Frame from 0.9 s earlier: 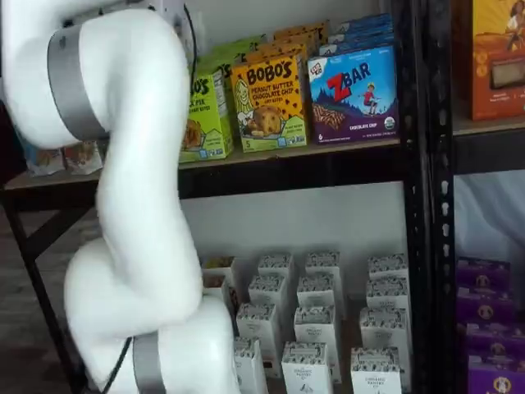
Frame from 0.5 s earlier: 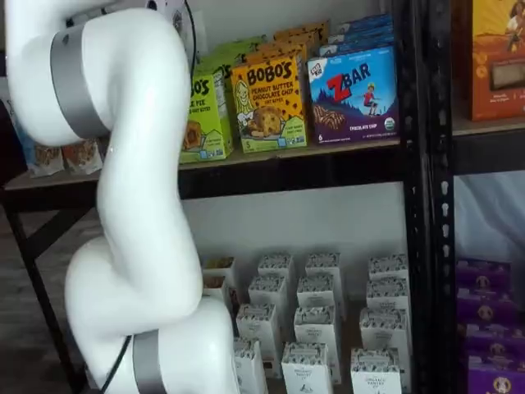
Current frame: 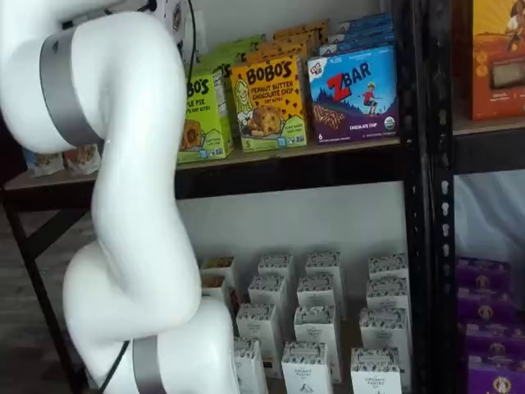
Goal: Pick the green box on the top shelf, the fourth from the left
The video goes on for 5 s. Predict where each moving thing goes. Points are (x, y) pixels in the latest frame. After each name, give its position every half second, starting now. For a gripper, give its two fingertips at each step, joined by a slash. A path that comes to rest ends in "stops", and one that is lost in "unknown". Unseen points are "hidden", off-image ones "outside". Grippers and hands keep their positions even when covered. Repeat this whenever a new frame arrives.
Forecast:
robot gripper: (162, 75)/(174, 75) (165, 71)/(177, 71) (169, 68)/(181, 68) (172, 65)/(185, 65) (176, 68)/(188, 68) (179, 74)/(190, 74) (180, 83)/(191, 83) (180, 88)/(191, 88) (180, 90)/(191, 90) stops

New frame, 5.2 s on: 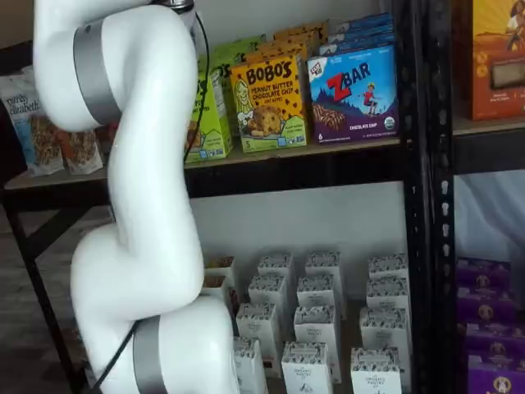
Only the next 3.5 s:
green Bobo's box: (194, 117) (193, 116) (193, 115) (192, 113) (188, 112) (179, 115) (180, 119) (181, 122)
robot gripper: (181, 91)/(188, 91) (180, 90)/(187, 90) (180, 89)/(187, 89) (180, 86)/(186, 86) (175, 84)/(182, 84) (166, 85)/(172, 85) (166, 88)/(173, 88) (167, 91)/(174, 91)

